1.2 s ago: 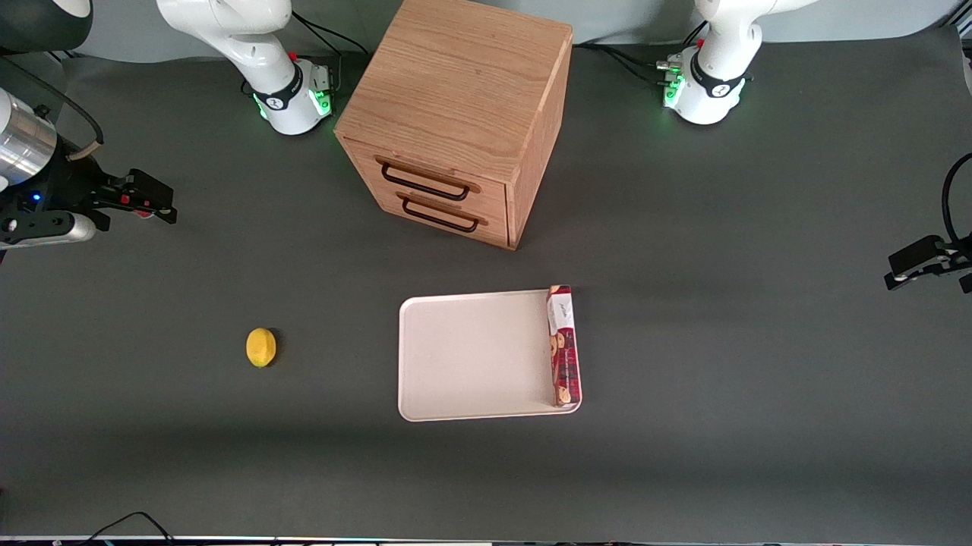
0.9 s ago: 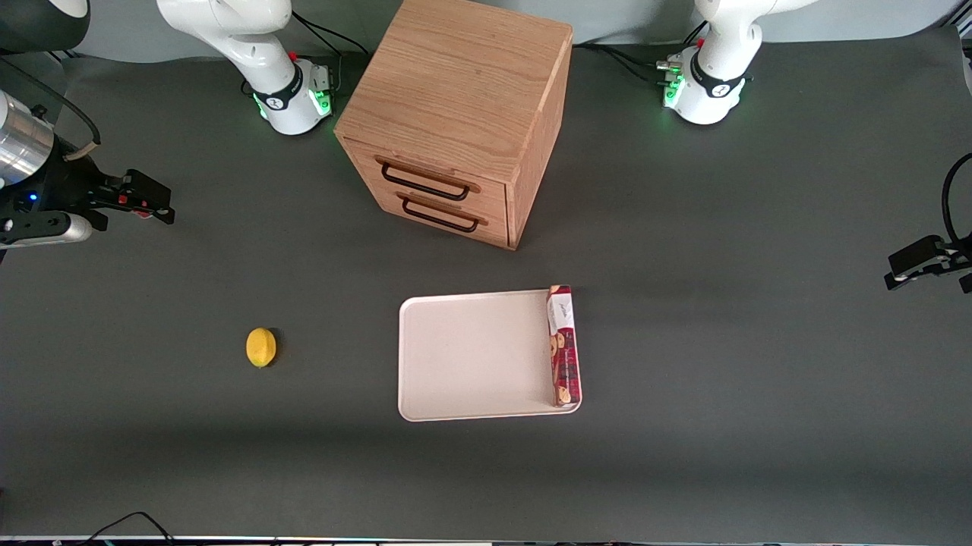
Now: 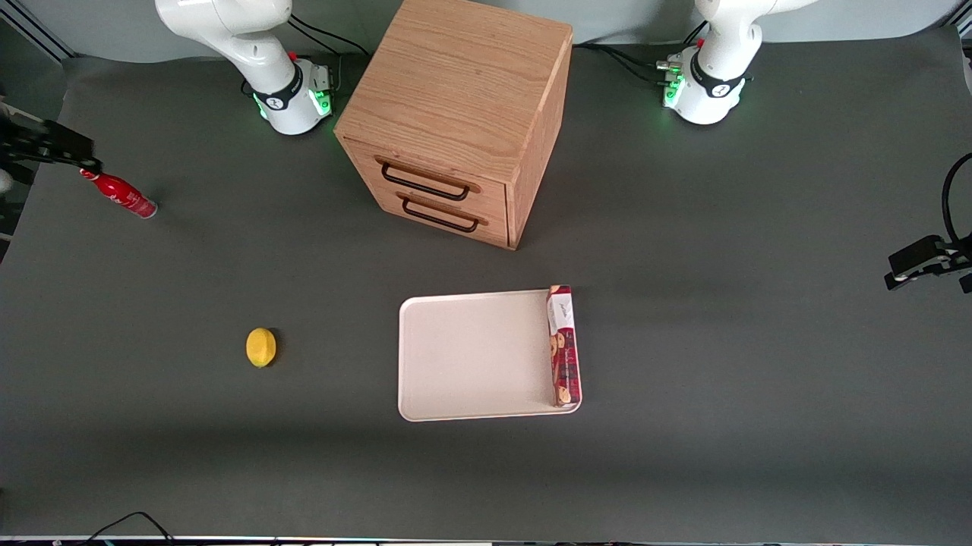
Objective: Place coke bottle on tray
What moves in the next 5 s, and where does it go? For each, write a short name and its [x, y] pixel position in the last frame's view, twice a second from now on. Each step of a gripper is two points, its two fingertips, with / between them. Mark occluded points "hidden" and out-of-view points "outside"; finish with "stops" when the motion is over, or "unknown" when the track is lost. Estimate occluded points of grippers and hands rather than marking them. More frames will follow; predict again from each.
red coke bottle: [121, 193] [121, 193] [121, 193] [121, 193] [121, 193] [121, 193] [121, 195] [119, 205] [117, 215] [198, 242] [342, 296]
gripper: [30, 176]/[92, 167] [1, 170]/[51, 156] [53, 182]/[95, 170] [73, 183]/[113, 171] [79, 182]/[106, 173] [88, 182]/[105, 176] [90, 182]/[104, 177] [64, 182]/[78, 176] [3, 185]/[22, 176] [153, 223]/[173, 214] [328, 290]/[346, 287]

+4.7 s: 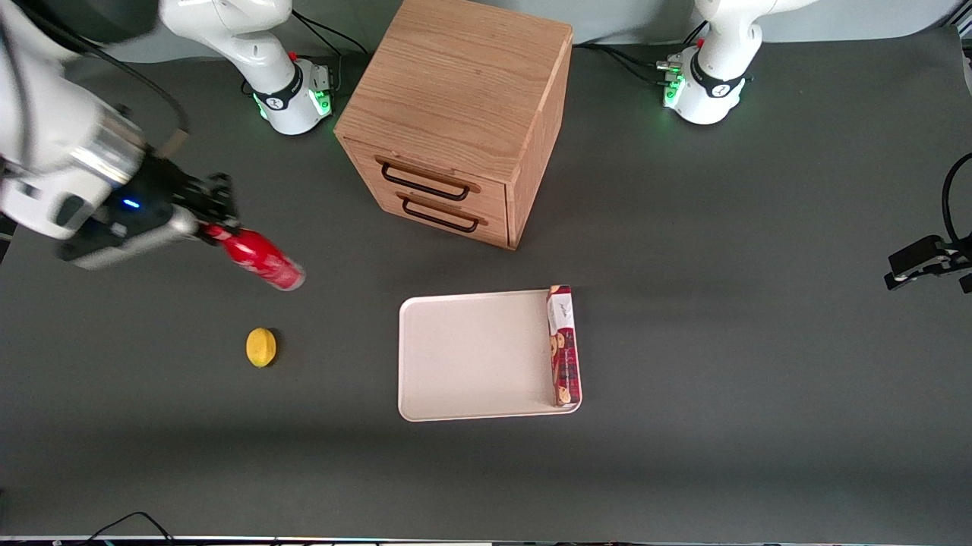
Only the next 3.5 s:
red coke bottle: [260, 258] [379, 313] [418, 330] stops
gripper: [219, 239]/[238, 232] [358, 300]/[376, 299] [402, 316]/[418, 317] [402, 322]/[419, 324] [351, 318]/[402, 325] [169, 218]/[236, 220] [141, 226]/[200, 225] unknown

